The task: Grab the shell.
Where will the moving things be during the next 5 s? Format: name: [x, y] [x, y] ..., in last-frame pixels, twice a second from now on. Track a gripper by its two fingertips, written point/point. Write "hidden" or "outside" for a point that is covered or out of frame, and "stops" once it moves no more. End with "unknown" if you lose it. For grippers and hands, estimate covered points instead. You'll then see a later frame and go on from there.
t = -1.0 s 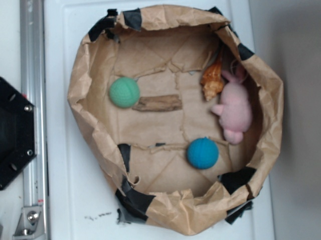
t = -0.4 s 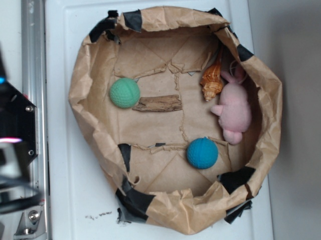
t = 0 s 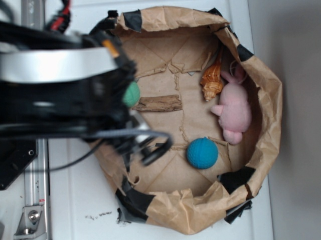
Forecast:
orange spiral shell: [213, 79] [213, 79] hidden [213, 77] [214, 76] [213, 76] hidden [190, 86] [190, 86] [190, 86] hidden
pink plush bunny: [234, 107] [234, 107] [234, 107] [238, 109] [242, 109] [240, 109] [232, 109] stops
blue ball: [202, 154] [202, 154] [202, 154] [202, 154] [203, 154] [202, 155] [199, 164] hidden [206, 163] [205, 153] [202, 155]
brown piece of wood: [157, 104] hidden [157, 104] [157, 104] [159, 104] [159, 104] hidden [148, 112] hidden hidden [145, 113]
black robot gripper: [113, 69]/[134, 122] [158, 66]/[175, 115] [197, 54]/[210, 101] [214, 52]/[227, 100] [224, 52]/[238, 100] [218, 61]/[229, 108] [202, 97]/[199, 143] [197, 110]/[186, 158] [190, 94]/[178, 144] [188, 94]/[175, 143] [193, 77]/[171, 125]

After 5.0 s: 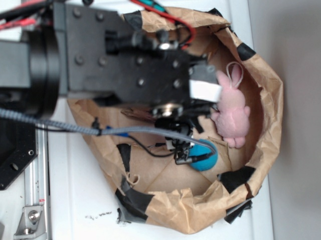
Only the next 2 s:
black robot gripper: [193, 77]/[171, 125] [202, 79]/[171, 116] [207, 83]/[171, 111] [214, 89]/[179, 117] [224, 95]/[192, 127]

